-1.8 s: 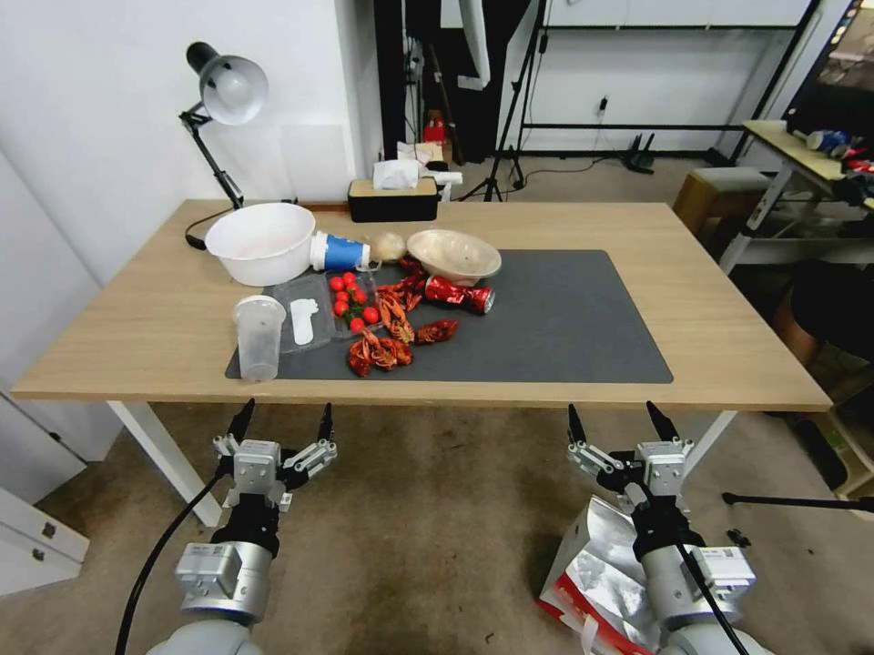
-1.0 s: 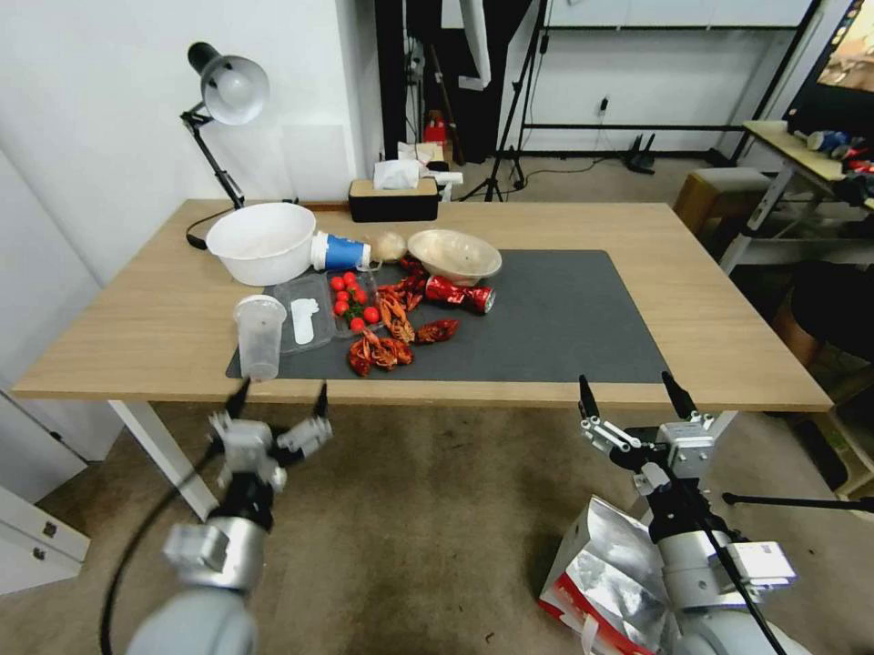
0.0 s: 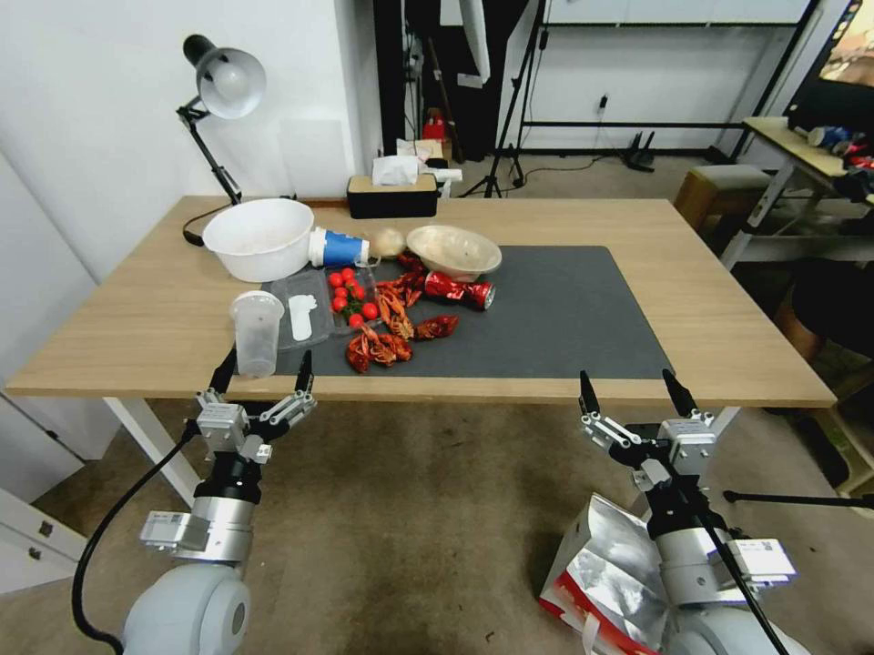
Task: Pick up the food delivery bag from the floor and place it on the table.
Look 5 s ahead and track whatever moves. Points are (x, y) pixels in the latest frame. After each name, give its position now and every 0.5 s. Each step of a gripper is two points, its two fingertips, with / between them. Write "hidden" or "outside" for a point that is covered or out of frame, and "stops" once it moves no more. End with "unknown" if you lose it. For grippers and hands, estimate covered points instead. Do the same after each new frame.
red and white delivery bag: (632, 592) (636, 588) (640, 585) (644, 582) (648, 579) (652, 577) (655, 574) (658, 570) (662, 567) (666, 565) (671, 561)
robot's right gripper: (664, 371)/(585, 373) (667, 371)/(588, 372) (670, 370)/(590, 370) (671, 370)/(592, 369) (675, 364)/(595, 364) (675, 367)/(596, 365) (676, 367)/(597, 365) stops

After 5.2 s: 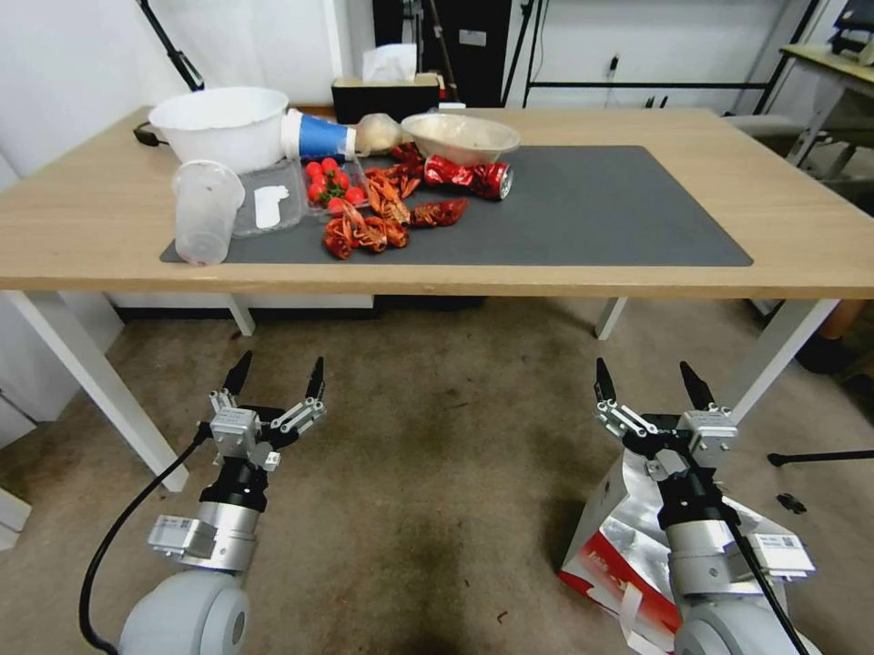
red and white delivery bag: (673, 560) (678, 557) (683, 554) (689, 550) (695, 547) (701, 543) (706, 539) stops
robot's left gripper: (253, 352)/(322, 359) (256, 354)/(324, 360) (257, 354)/(325, 361) (255, 356)/(324, 362) (252, 355)/(321, 361) (256, 358)/(324, 364) (258, 360)/(326, 367) (245, 355)/(315, 361) (237, 357)/(307, 359) (236, 364)/(306, 366) (236, 367)/(307, 369)
robot's right gripper: (682, 364)/(602, 360) (684, 365)/(604, 360) (685, 365)/(605, 360) (691, 364)/(611, 358) (697, 363)/(617, 357) (691, 371)/(612, 365) (686, 375)/(609, 369) (724, 380)/(642, 373) (799, 377)/(716, 396) (801, 377)/(729, 404) (742, 376)/(689, 414)

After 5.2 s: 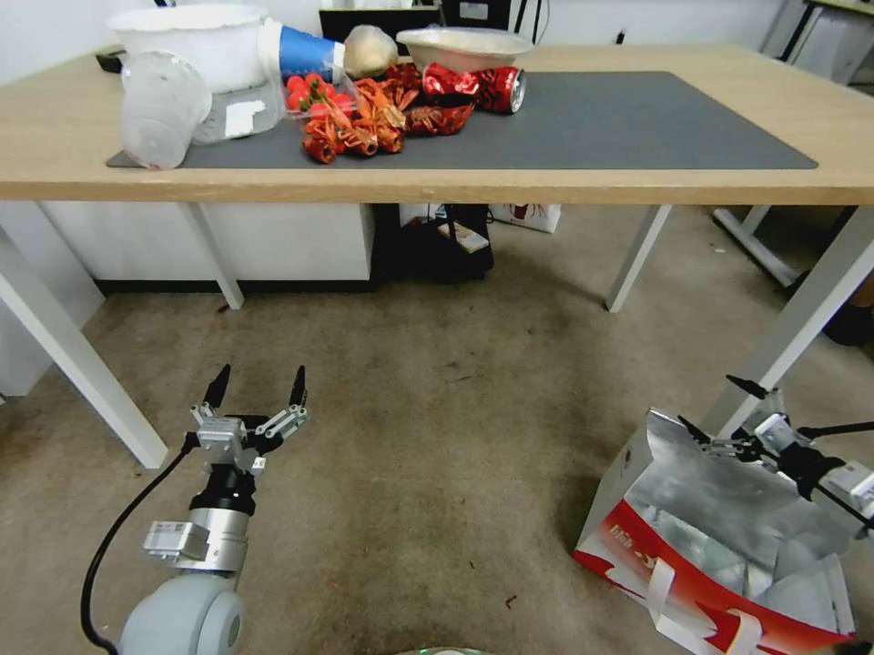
red and white delivery bag: (709, 539) (709, 539) (709, 539) (709, 540) (695, 525) (672, 514) (602, 504) (565, 493) (552, 486) (541, 488) (534, 494)
robot's left gripper: (232, 365)/(303, 367) (228, 368)/(300, 368) (225, 370)/(298, 368) (223, 370)/(297, 368) (228, 372)/(301, 370) (227, 373)/(300, 371) (225, 373)/(297, 371) (221, 373)/(293, 371) (214, 370)/(287, 367) (213, 364)/(286, 363) (209, 361)/(282, 360)
robot's right gripper: (724, 379)/(678, 419) (682, 401)/(651, 438) (669, 414)/(657, 431) (665, 428)/(665, 428) (664, 417)/(664, 418) (645, 397)/(645, 397) (595, 379)/(594, 379) (569, 354)/(569, 354) (564, 343)/(563, 343) (565, 333)/(565, 333) (551, 346)/(551, 347)

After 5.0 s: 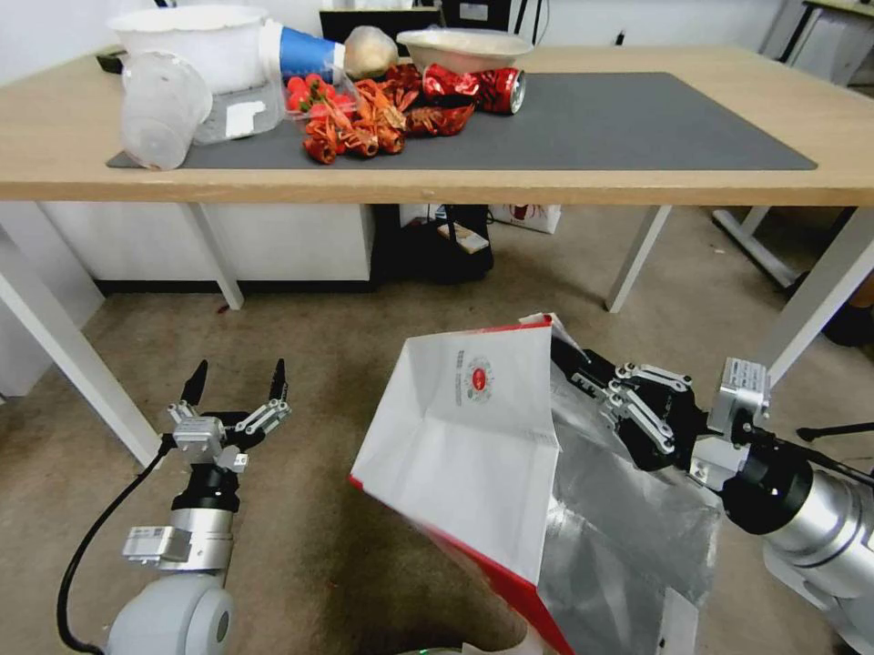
red and white delivery bag: (534, 494) (524, 499) (516, 506) (508, 514) (502, 522) (500, 523) (500, 526) (499, 527) stops
robot's right gripper: (551, 346)/(551, 347) (545, 353)/(545, 354) (543, 360)/(543, 361) (543, 369)/(543, 369) (547, 377)/(547, 377) (553, 378)/(553, 378) (552, 382)/(552, 383) (554, 389)/(554, 389) stops

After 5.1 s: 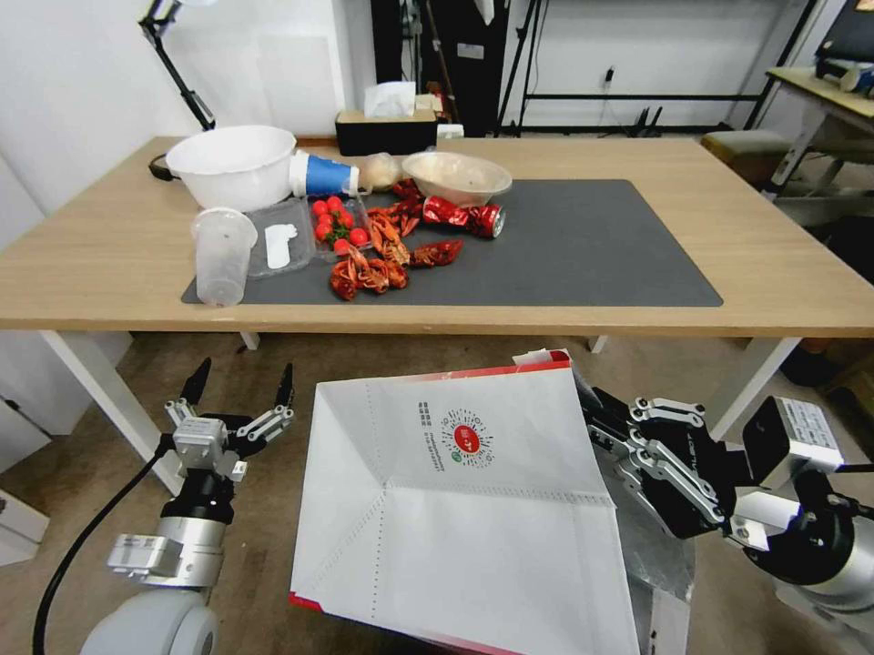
red and white delivery bag: (494, 531) (497, 531) (498, 532) (496, 534) (494, 535) (490, 535) (485, 526) (479, 517) (479, 493) (503, 408) (528, 317)
robot's right gripper: (552, 390)/(552, 390) (555, 390)/(555, 391) (558, 395)/(558, 396) (558, 398)/(558, 398) (554, 399)/(554, 400) (550, 402)/(550, 402) (548, 403)/(548, 404) (548, 396)/(548, 397) (556, 351)/(556, 352) (593, 265)/(593, 265) (648, 145)/(648, 145)

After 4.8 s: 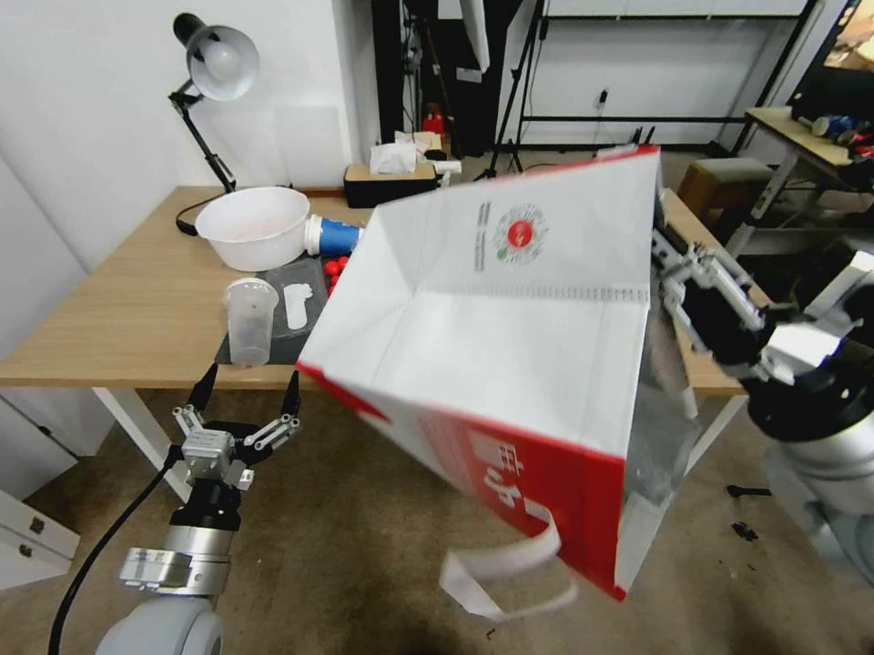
red and white delivery bag: (518, 357) (545, 255) (602, 225) (629, 217) (655, 209) (636, 217) (644, 222) (643, 215) (628, 212) (613, 209) (604, 207)
robot's left gripper: (220, 364)/(298, 372) (225, 368)/(302, 376) (230, 371)/(306, 379) (237, 374)/(313, 382) (243, 378)/(319, 387) (238, 384)/(313, 392) stops
robot's right gripper: (628, 188)/(628, 188) (687, 68)/(687, 68) (744, 40)/(744, 39) (802, 12)/(802, 11) (780, 42)/(780, 42) (750, 58)/(750, 58) (759, 101)/(759, 101) (767, 102)/(758, 79) (764, 108)/(737, 52) (788, 80)/(722, 54) (759, 159)/(678, 171)

